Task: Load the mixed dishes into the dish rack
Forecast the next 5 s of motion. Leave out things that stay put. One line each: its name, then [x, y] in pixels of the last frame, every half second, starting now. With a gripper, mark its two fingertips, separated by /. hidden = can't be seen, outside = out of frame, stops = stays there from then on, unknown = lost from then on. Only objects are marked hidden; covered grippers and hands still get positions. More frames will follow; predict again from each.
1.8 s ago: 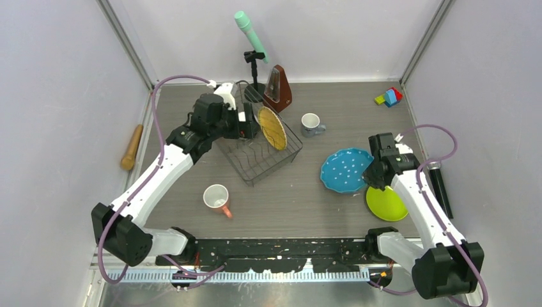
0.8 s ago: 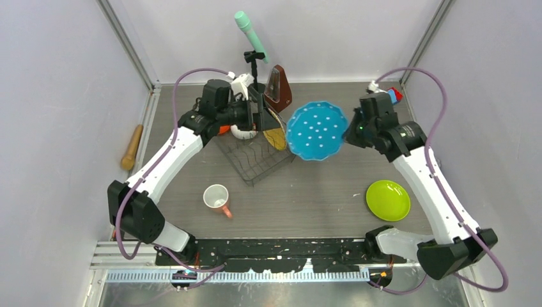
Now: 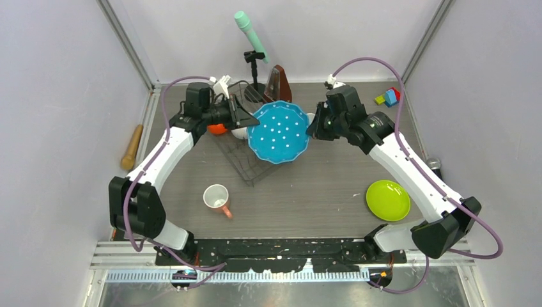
blue polka-dot plate: [279, 132] [277, 129] [275, 125] [279, 131] [274, 131] [271, 124] [266, 124] [267, 130] [268, 135] [267, 136] [264, 133]
robot's left gripper: [258, 123]/[259, 123] [255, 123]/[256, 122] [254, 119]/[255, 118] [246, 121]/[254, 115] [216, 129]/[235, 122] [205, 138]/[228, 132] [203, 139]/[226, 133] [204, 141]/[227, 135] [206, 143]/[228, 136] stops
robot's right gripper: [308, 132]/[309, 132] [293, 113]/[307, 118] [288, 117]/[298, 123] [293, 126]/[298, 128] [281, 124]/[287, 122] [275, 114]/[281, 111] [267, 112]/[272, 108] [266, 120]/[271, 116] [268, 130]/[274, 126] [260, 129]/[276, 120] [254, 124]/[274, 114]

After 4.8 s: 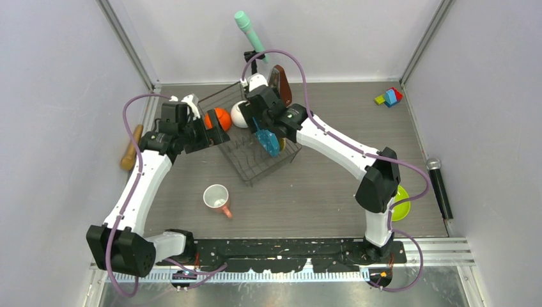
lime green plate: [388, 200] [388, 200] [388, 200] [388, 200] [388, 200] [388, 202] [380, 196] [338, 162] [317, 157] [307, 153] [290, 148]
robot's left gripper: [206, 145]/[228, 137] [207, 145]/[229, 138] [216, 149]/[237, 142] [216, 155]/[238, 152] [214, 162]/[236, 159] [214, 162]/[237, 161] [217, 163]/[239, 162] [249, 148]/[269, 158] [279, 143]/[299, 157] [298, 146]/[299, 147] [284, 144]/[286, 146]
robot's right gripper: [253, 122]/[273, 111] [267, 119]/[288, 111] [343, 141]/[370, 149] [366, 174]/[387, 187] [361, 184]/[377, 192] [368, 191]/[374, 194] [372, 189]/[372, 190] [338, 144]/[338, 144] [320, 138]/[320, 139] [314, 128]/[314, 141] [323, 113]/[333, 134]

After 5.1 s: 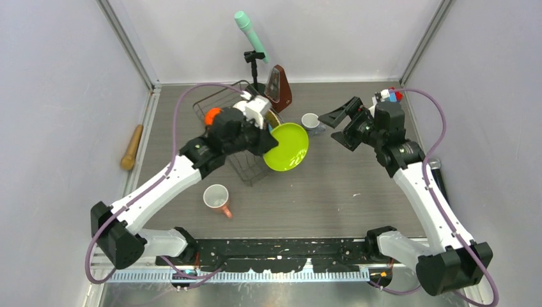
lime green plate: [285, 147] [285, 147] [282, 143] [277, 139] [263, 131] [257, 131] [254, 131] [259, 137] stops
robot's left gripper: [276, 141]/[277, 142] [274, 141]/[276, 142] [275, 142]/[277, 143] [231, 140]/[254, 138] [196, 145]/[221, 139] [190, 155]/[215, 147] [190, 156]/[216, 149] [193, 156]/[217, 148] [192, 158]/[217, 150] [194, 159]/[218, 150] [204, 156]/[227, 148]
robot's right gripper: [319, 118]/[332, 134] [303, 126]/[308, 129] [303, 136]/[303, 136] [295, 130]/[296, 130] [278, 121]/[279, 121] [254, 119]/[254, 119] [255, 120]/[255, 120] [262, 131]/[262, 130] [253, 139]/[267, 128] [247, 136]/[267, 122] [299, 108]/[323, 105]

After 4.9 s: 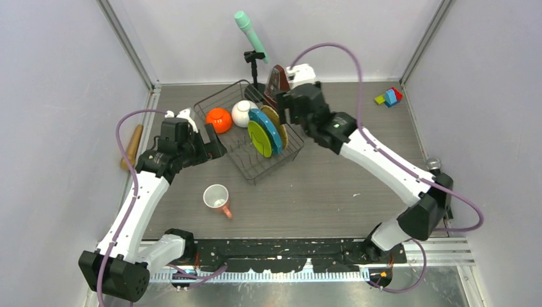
grey-blue mug: hidden [312, 125] [312, 125] [312, 125] [312, 127] [322, 118] [299, 123] [280, 115] [273, 115] stops
robot's left gripper: [202, 157]/[225, 149] [207, 154]/[229, 146] [208, 153]/[230, 146] [212, 154]/[233, 147] [214, 154]/[235, 147] [224, 153]/[242, 145] [245, 138]/[253, 120] [260, 137]/[259, 110] [267, 126]/[262, 99] [270, 125]/[266, 100] [272, 127]/[269, 103]
robot's right gripper: [282, 109]/[306, 103] [317, 120]/[336, 123] [313, 119]/[329, 120] [313, 121]/[316, 122] [318, 126]/[320, 126] [330, 118]/[332, 118] [309, 121]/[310, 121] [290, 106]/[291, 105] [285, 104]/[285, 103] [282, 104]/[283, 102] [278, 103]/[278, 102]

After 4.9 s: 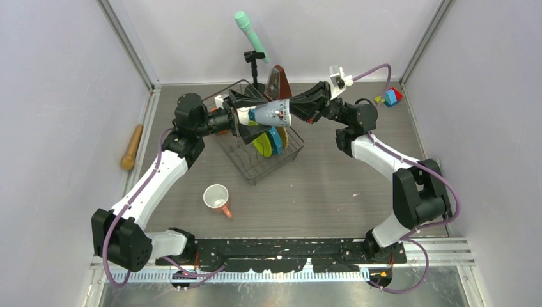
grey-blue mug: [270, 113] [268, 115] [263, 122] [255, 136] [253, 149] [252, 158] [254, 163] stops
robot's left gripper: [271, 127]/[267, 102] [272, 125]/[270, 106] [260, 126]/[264, 110] [248, 144]/[259, 131] [245, 155]/[257, 143] [245, 160]/[258, 150] [245, 165]/[258, 155] [248, 169]/[260, 161] [243, 170]/[264, 156] [223, 158]/[246, 145] [204, 191]/[226, 182]
robot's right gripper: [280, 103]/[280, 102] [277, 107]/[278, 99] [290, 111]/[296, 95] [305, 112]/[317, 100] [314, 117]/[328, 106] [315, 120]/[329, 109] [315, 120]/[329, 110] [316, 124]/[329, 115] [321, 127]/[335, 118] [320, 128]/[335, 122] [324, 129]/[339, 130]

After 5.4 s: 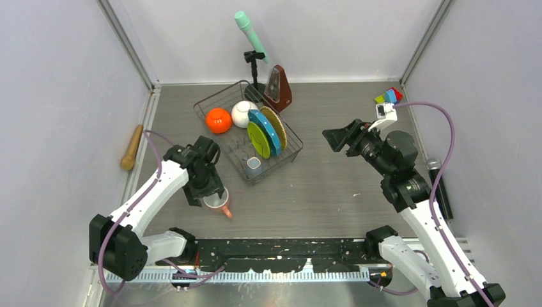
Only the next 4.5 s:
pink mug with white interior: [217, 198] [221, 193] [224, 165] [244, 135] [258, 112] [266, 112] [272, 115] [273, 121] [256, 127] [236, 130]
robot's left gripper: [201, 204]/[219, 196] [209, 202]/[210, 202] [212, 171]/[213, 170] [242, 137]/[243, 136] [249, 120]/[249, 119] [255, 119]/[256, 118] [261, 122]/[261, 121] [252, 124]/[257, 117] [210, 141]/[223, 130] [175, 160]/[200, 147]
robot's right gripper: [325, 131]/[339, 132] [319, 135]/[332, 137] [290, 140]/[304, 142] [269, 120]/[275, 127] [289, 98]/[288, 113] [280, 97]/[276, 115] [274, 102]/[270, 116] [275, 107]/[275, 121] [258, 112]/[271, 117] [229, 125]/[246, 119]

